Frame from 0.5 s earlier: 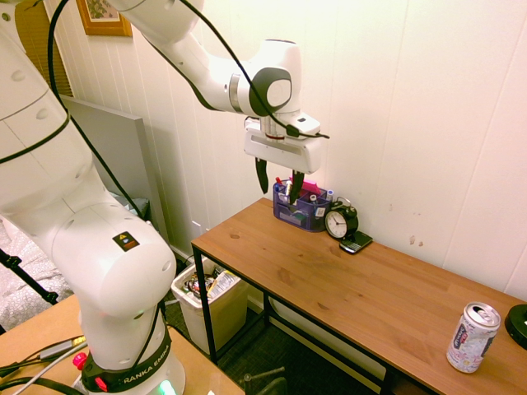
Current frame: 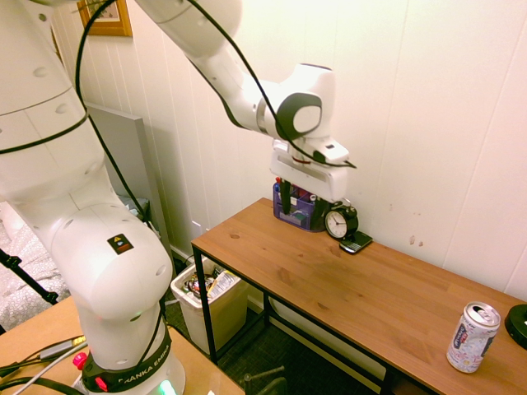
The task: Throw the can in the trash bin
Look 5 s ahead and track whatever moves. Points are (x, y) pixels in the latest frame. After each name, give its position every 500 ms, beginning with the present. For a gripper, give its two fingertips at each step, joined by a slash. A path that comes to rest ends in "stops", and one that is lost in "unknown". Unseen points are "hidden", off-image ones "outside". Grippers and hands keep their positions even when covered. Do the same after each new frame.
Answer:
white printed drink can: (473, 337) (473, 337) (473, 337) (473, 337) (473, 337) (473, 337) (463, 329) (445, 307) (379, 237) (291, 188) (200, 148)
gripper: (319, 233)/(295, 218) (387, 293)/(365, 265) (427, 354)/(413, 318) (458, 350)/(449, 315) (467, 357)/(460, 324) (473, 355)/(466, 325) (467, 342)/(464, 326) (460, 325)/(456, 313) (384, 244)/(377, 235) (267, 147)/(260, 143) (194, 141)/(189, 140)

